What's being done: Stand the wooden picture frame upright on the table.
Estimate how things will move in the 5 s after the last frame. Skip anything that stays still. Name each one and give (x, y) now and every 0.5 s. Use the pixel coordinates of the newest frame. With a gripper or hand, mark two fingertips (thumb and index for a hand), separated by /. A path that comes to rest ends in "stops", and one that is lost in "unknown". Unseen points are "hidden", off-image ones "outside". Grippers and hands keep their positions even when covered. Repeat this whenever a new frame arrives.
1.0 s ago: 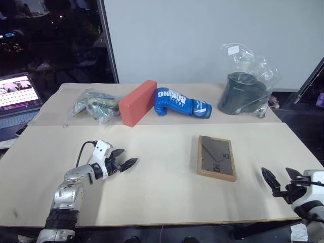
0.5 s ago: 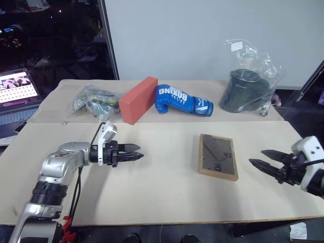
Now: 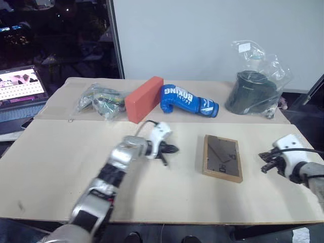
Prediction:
wooden picture frame: (222, 158) (215, 155) (181, 163) (159, 170) (161, 171) (167, 171) (168, 173) (168, 175) (170, 169) (169, 157) (166, 152)
left gripper: (179, 149)/(177, 148) (192, 157)/(190, 156) (164, 164)/(162, 164) (141, 173)/(140, 172) (124, 170)/(122, 171) (147, 180)/(143, 181) (161, 185)/(156, 187) (166, 187)/(161, 189) (168, 182)/(163, 183) (164, 171)/(159, 172) (159, 165)/(155, 166)
right gripper: (258, 154)/(260, 154) (231, 153)/(232, 152) (197, 164)/(199, 162) (178, 168)/(179, 167) (193, 164)/(195, 164) (188, 168)/(190, 167) (185, 171)/(187, 170) (185, 172)/(187, 171) (181, 164)/(184, 159) (169, 158)/(174, 145) (183, 152)/(189, 135)
human hand: outside outside outside outside outside (13, 126)/(9, 120) (16, 126)/(12, 121) (19, 128)/(15, 123) (14, 126)/(14, 119) (1, 123)/(8, 116) outside

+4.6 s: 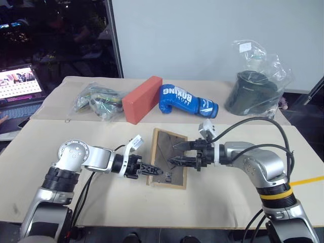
wooden picture frame: (168, 158) (165, 150) (162, 141) (166, 143) (170, 145) (184, 125) (197, 108) (190, 129) (185, 136) (184, 140) (185, 140)
left gripper: (164, 172)/(159, 173) (158, 163)/(154, 164) (153, 154)/(149, 155) (157, 155)/(152, 155) (160, 156)/(155, 156) (149, 153)/(144, 148) (140, 157)/(134, 149) (144, 159)/(137, 153) (145, 159)/(139, 153) (144, 155)/(136, 149) (137, 151)/(126, 141)
right gripper: (168, 160)/(172, 146) (186, 150)/(194, 133) (205, 140)/(215, 119) (196, 126)/(204, 115) (184, 120)/(186, 125) (186, 125)/(190, 126) (188, 131)/(193, 129) (183, 149)/(189, 147) (179, 158)/(185, 155) (183, 172)/(191, 163) (216, 179)/(225, 164)

